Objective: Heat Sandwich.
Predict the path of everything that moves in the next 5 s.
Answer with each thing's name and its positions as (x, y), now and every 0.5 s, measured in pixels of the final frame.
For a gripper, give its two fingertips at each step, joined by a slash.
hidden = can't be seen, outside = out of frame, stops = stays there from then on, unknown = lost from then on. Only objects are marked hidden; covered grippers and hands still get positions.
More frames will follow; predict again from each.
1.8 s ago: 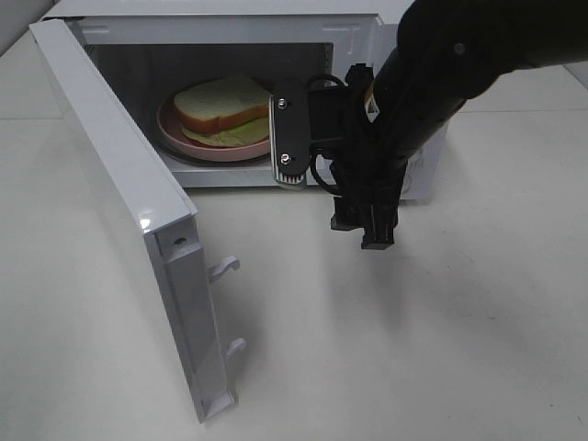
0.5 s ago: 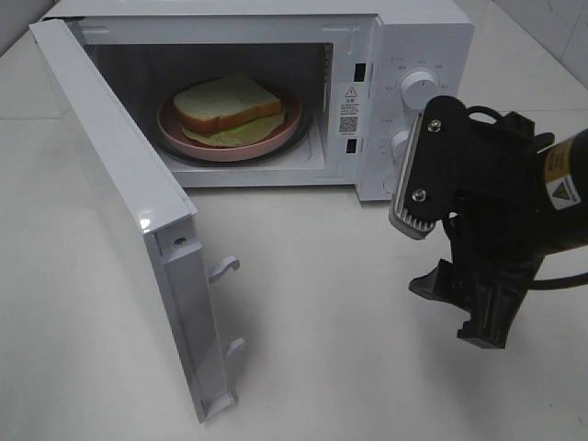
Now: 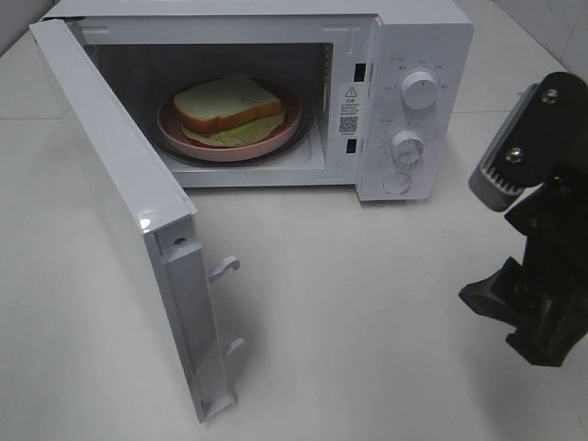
right gripper: (460, 294)/(487, 193) (561, 324)/(571, 220) outside outside outside outside outside outside outside outside outside

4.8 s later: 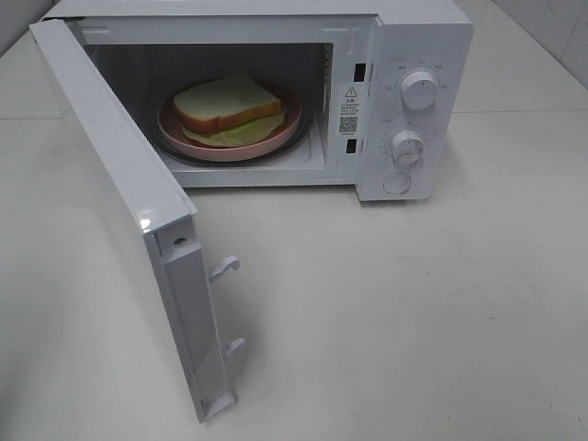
white microwave door: (131, 206) (131, 206) (131, 206) (138, 201) (170, 177) (203, 153) (216, 137) (217, 128) (218, 118) stops
left gripper: outside outside outside outside outside (173, 126)/(180, 131) (210, 115)/(217, 120) (271, 98)/(279, 102) (333, 80)/(341, 84) (341, 74)/(349, 77) (348, 73)/(357, 77)

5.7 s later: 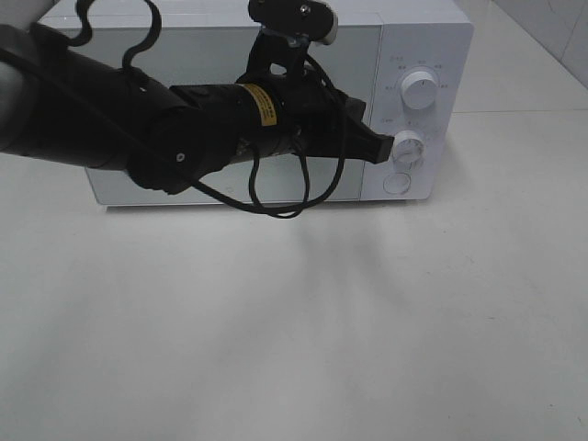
left gripper: (356, 103)/(364, 108) (321, 143)/(337, 152) (220, 164)/(237, 174) (18, 146)/(39, 152) outside outside outside outside outside outside outside

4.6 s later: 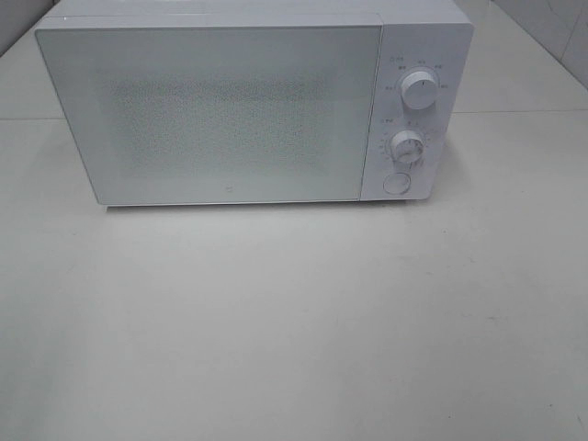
right gripper: outside outside outside outside outside outside (528, 141)/(586, 135) (503, 143)/(582, 141) (472, 157)/(554, 154) (448, 172)/(533, 171) (432, 175)/(514, 174)

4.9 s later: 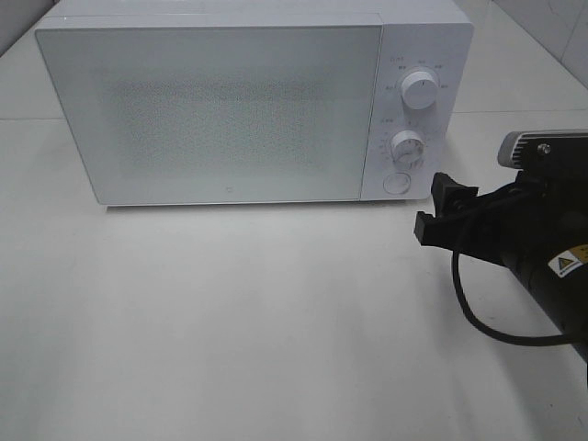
right gripper: (437, 178)/(522, 177) (410, 162)/(484, 162) (387, 149)/(453, 149) (381, 147)/(446, 147) (374, 146)/(439, 146) (379, 145)/(432, 145) (387, 144)/(426, 146) (392, 140)/(422, 152) (397, 135)/(418, 158) (406, 131)/(408, 163) (411, 131)/(403, 162)

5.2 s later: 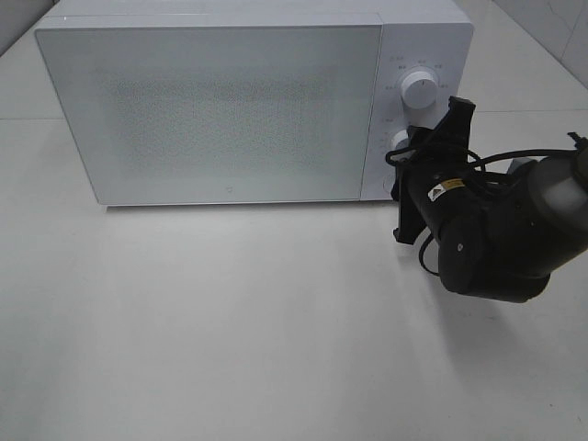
right gripper: (413, 131)/(401, 162) (413, 131)/(401, 162) (405, 121)/(388, 186) (396, 117)/(383, 197) (400, 139)/(395, 205) (378, 179)/(411, 240) (408, 205)/(435, 191) (472, 220)/(504, 175) outside outside outside

